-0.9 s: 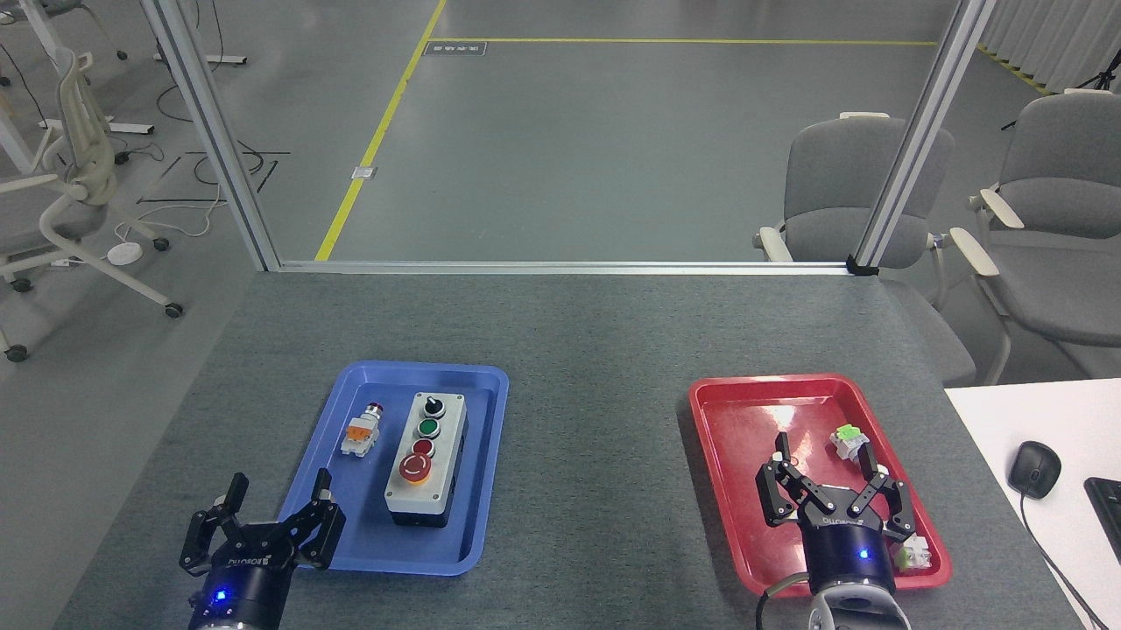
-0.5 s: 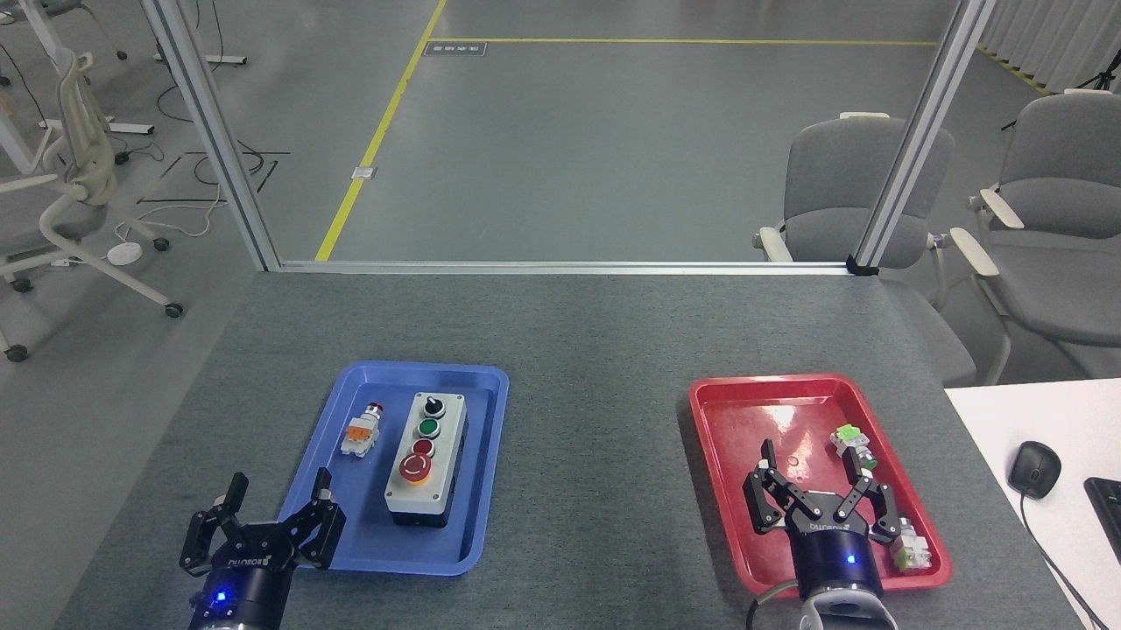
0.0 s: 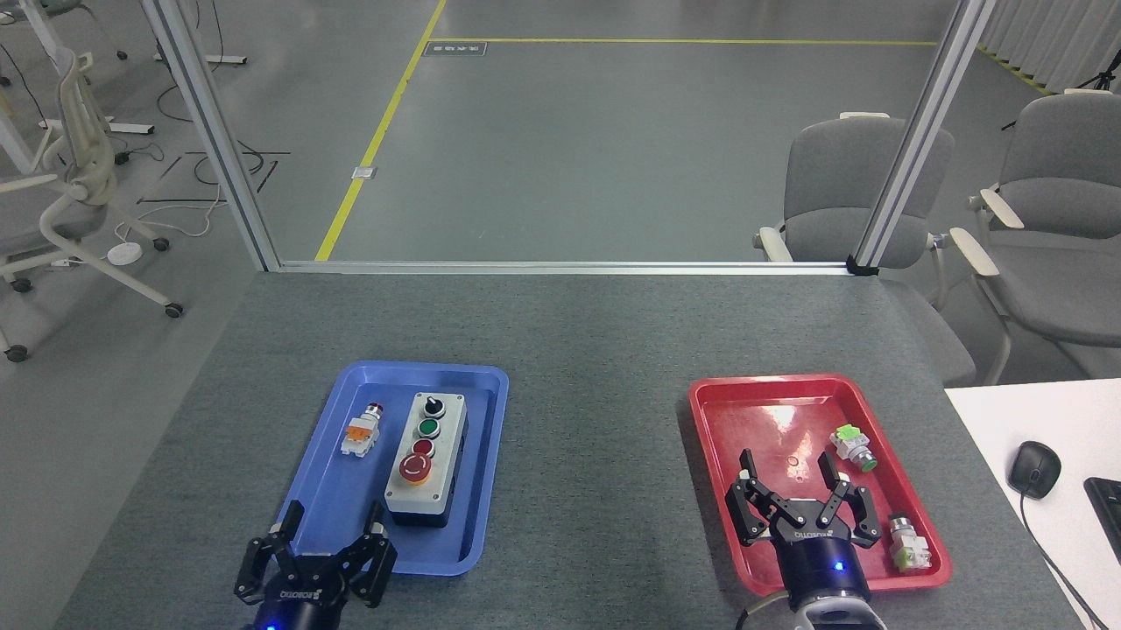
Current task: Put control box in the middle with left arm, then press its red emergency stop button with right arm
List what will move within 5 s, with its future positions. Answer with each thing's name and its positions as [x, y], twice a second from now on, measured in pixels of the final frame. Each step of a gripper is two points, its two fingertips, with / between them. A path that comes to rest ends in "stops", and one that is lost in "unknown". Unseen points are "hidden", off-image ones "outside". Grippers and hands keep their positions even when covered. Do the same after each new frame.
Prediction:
grey control box with buttons: [426, 459] [426, 459] [426, 459] [430, 456] [433, 453] [433, 451] [433, 448] [427, 436] [455, 419] [540, 432] [602, 481]
robot's left gripper: [298, 503]/[371, 501] [355, 508]/[425, 509] [362, 495]/[430, 494] [387, 495]/[455, 497] [391, 487]/[457, 488] [393, 475]/[457, 475] [400, 467]/[453, 468] [423, 459]/[423, 459] [435, 432]/[435, 432] [539, 451]/[539, 451] [595, 503]/[595, 503]
robot's right gripper: [818, 455]/[747, 454] [814, 462]/[744, 461] [822, 465]/[751, 460] [839, 464]/[767, 456] [839, 469]/[767, 461] [842, 464]/[769, 457] stops

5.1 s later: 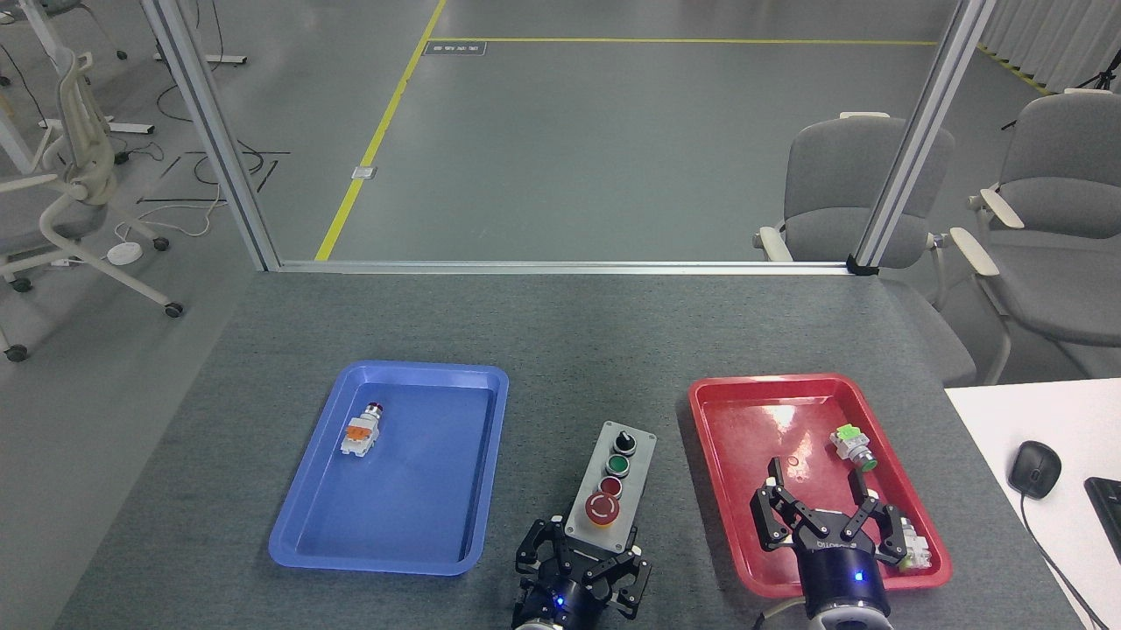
grey control box with buttons: [611, 488] [636, 506] [629, 502] [625, 502] [620, 511] [605, 510] stops
robot's left gripper: [601, 508]/[601, 508] [623, 524]/[626, 526] [598, 514]/[635, 529] [583, 508]/[645, 532] [576, 533]/[642, 559] [468, 528]/[534, 551] [303, 468]/[377, 471] [248, 437]/[319, 420] [262, 419]/[331, 406] [273, 409]/[341, 398] [279, 402]/[346, 395]
robot's right gripper: [849, 470]/[776, 462] [847, 473]/[775, 465] [849, 471]/[777, 462] [840, 469]/[768, 462] [825, 467]/[753, 459] [800, 467]/[729, 461] [710, 465]/[692, 465] [637, 471]/[637, 471] [597, 498]/[597, 498] [588, 512]/[588, 512] [587, 509]/[582, 510]

